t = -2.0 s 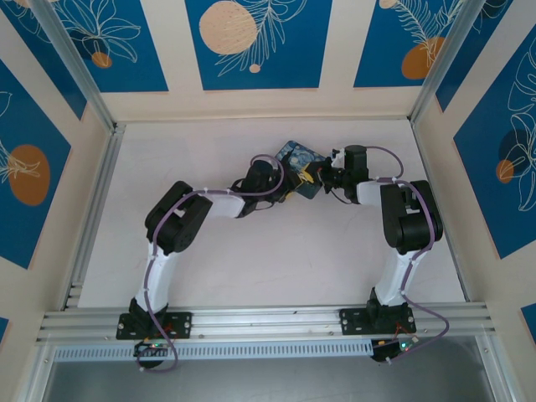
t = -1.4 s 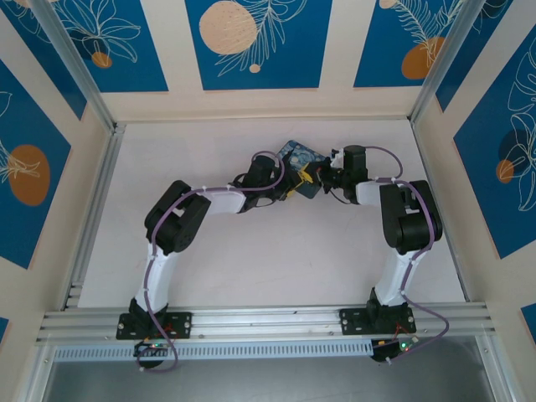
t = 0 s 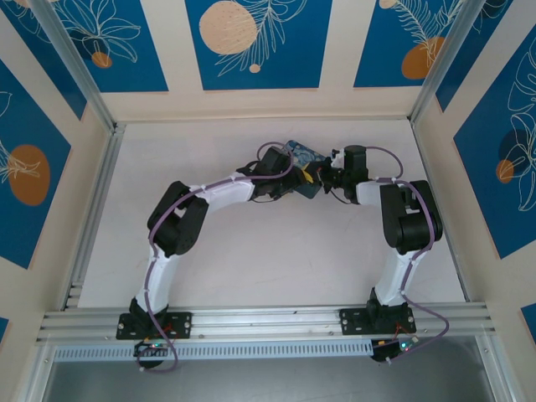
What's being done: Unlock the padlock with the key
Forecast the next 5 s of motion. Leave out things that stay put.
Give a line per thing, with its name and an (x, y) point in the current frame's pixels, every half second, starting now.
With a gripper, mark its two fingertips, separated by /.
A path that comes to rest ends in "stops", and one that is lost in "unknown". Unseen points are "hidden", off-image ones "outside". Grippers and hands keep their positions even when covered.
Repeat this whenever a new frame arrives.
Starry Night tin box: (299, 170) (298, 171) (288, 186) (277, 203) (266, 220) (265, 221) (265, 221) (267, 219) (269, 216) (271, 213) (274, 211)
small silver keys: hidden (308, 170) (298, 164) (288, 157) (277, 150) (279, 176) (279, 209) (284, 215) (286, 211) (289, 208) (290, 209)
robot's left gripper: (286, 192)/(300, 183) (274, 200)/(292, 192) (248, 216)/(270, 210) (239, 196)/(265, 189) (229, 215)/(256, 207) (233, 236)/(259, 233) (242, 251)/(267, 253) (254, 246)/(279, 251) (261, 240)/(284, 246) (270, 235)/(292, 240) (276, 235)/(296, 238)
robot's right gripper: (302, 170)/(302, 170) (310, 165)/(310, 166) (315, 128)/(315, 129) (287, 142)/(287, 142) (274, 149)/(274, 150) (283, 179)/(283, 180) (283, 208)/(283, 208) (286, 209)/(286, 209) (292, 203)/(292, 203) stops

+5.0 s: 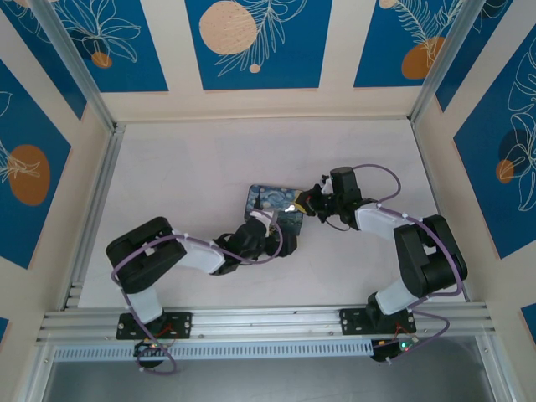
Starry Night tin box: (274, 211) (280, 209) (282, 207) (282, 207) (282, 207) (282, 207) (284, 206) (296, 207) stops
small silver keys: (290, 209) (293, 209) (293, 209) (294, 209) (294, 209) (295, 209) (301, 199) (309, 221) (311, 248) (306, 243) (304, 238)
robot's left gripper: (275, 235)/(295, 239) (282, 234)/(299, 234) (284, 232)/(299, 231) (289, 233)/(299, 230) (288, 232)/(295, 228) (289, 230)/(292, 228) (291, 229)/(292, 229) (296, 231)/(297, 230) (289, 228)/(290, 227) (292, 225)/(293, 224) (293, 221)/(294, 220)
robot's right gripper: (295, 201)/(295, 202) (297, 202)/(297, 202) (297, 202)/(298, 202) (298, 202)/(298, 202) (299, 202)/(299, 202) (299, 202)/(299, 202) (305, 196)/(305, 196) (312, 217)/(312, 217) (313, 242)/(313, 242) (308, 237)/(308, 237) (309, 231)/(309, 231)

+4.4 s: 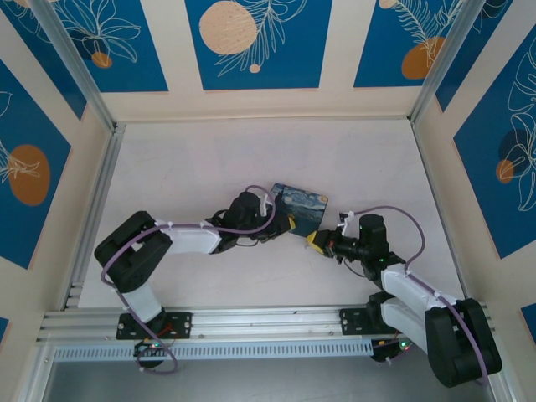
Starry Night tin box: (297, 210) (297, 208) (296, 207) (296, 205) (295, 203) (295, 202) (295, 199) (294, 196) (293, 193) (290, 191) (288, 189)
small blue padlock: (293, 226) (294, 225) (294, 224) (295, 224) (295, 222) (296, 221) (296, 218) (296, 216) (296, 213) (295, 209) (294, 209)
small silver keys: (307, 244) (305, 239) (303, 234) (301, 229) (301, 229) (301, 228) (301, 225) (301, 220) (301, 216) (299, 212) (298, 211)
robot's left gripper: (291, 226)/(292, 225) (293, 221)/(294, 220) (292, 220)/(293, 219) (292, 220)/(293, 219) (292, 220)/(293, 219) (293, 220)/(294, 219) (295, 217)/(296, 216) (296, 215)/(296, 213) (295, 210)/(295, 209) (294, 207)/(294, 206) (292, 206)/(293, 205)
robot's right gripper: (308, 238)/(309, 238) (309, 231)/(309, 232) (306, 226)/(306, 226) (304, 225)/(304, 225) (304, 224)/(304, 224) (304, 224)/(304, 224) (304, 222)/(304, 222) (306, 216)/(306, 217) (304, 212)/(304, 213) (303, 208)/(303, 208) (301, 206)/(301, 207)

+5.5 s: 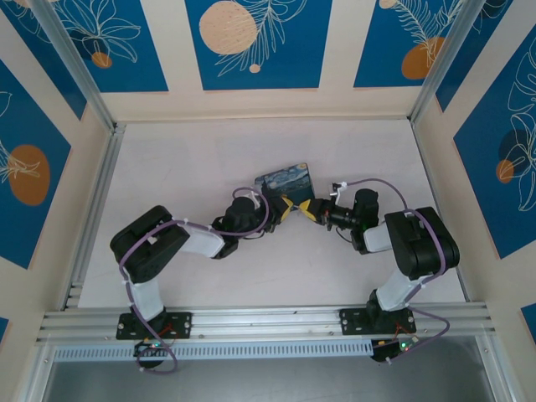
Starry Night tin box: (285, 188) (283, 187) (281, 186) (279, 186) (277, 187) (283, 197) (289, 202) (293, 204) stops
small blue padlock: (293, 208) (292, 207) (291, 207) (290, 206) (289, 209) (292, 221) (293, 226) (294, 229) hidden hidden hidden
small silver keys: (297, 210) (296, 210) (294, 209) (292, 209) (291, 214) (295, 225) (296, 229) hidden hidden hidden hidden
robot's left gripper: (292, 206)/(292, 205) (292, 206)/(293, 205) (290, 205)/(290, 204) (289, 205)/(290, 203) (287, 207)/(287, 206) (291, 220)/(291, 219) (292, 225)/(293, 224) stops
robot's right gripper: (301, 205)/(301, 205) (300, 203)/(301, 203) (295, 203)/(295, 204) (293, 202)/(293, 202) (289, 202)/(291, 210) (297, 208)/(302, 219) (295, 224)/(304, 224) (296, 236)/(304, 233) (297, 234)/(306, 231) (299, 231)/(300, 231) (301, 223)/(310, 221)

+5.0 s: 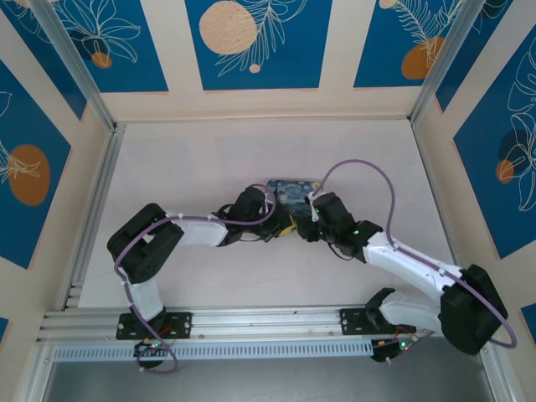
Starry Night tin box: (294, 203) (297, 203) (298, 203) (298, 203) (298, 203) (299, 207) (298, 207) (295, 202) (290, 193) stops
small silver keys: hidden hidden hidden hidden hidden hidden (297, 243) (297, 237) (292, 230) stops
robot's left gripper: (293, 227)/(294, 226) (294, 227)/(295, 226) (296, 227)/(297, 226) (296, 225)/(297, 224) (296, 225)/(297, 224) (293, 231)/(294, 230) (286, 235)/(296, 229) (269, 238)/(288, 229) (254, 215)/(277, 204) (249, 195)/(273, 185) (247, 197)/(272, 188)
robot's right gripper: (301, 223)/(309, 221) (298, 232)/(307, 228) (298, 231)/(306, 227) (300, 229)/(304, 227) (300, 229)/(303, 228) (297, 230)/(311, 230) (297, 228)/(310, 233) (301, 210)/(313, 217) (302, 212)/(312, 218) (298, 219)/(307, 223) (292, 219)/(300, 222)

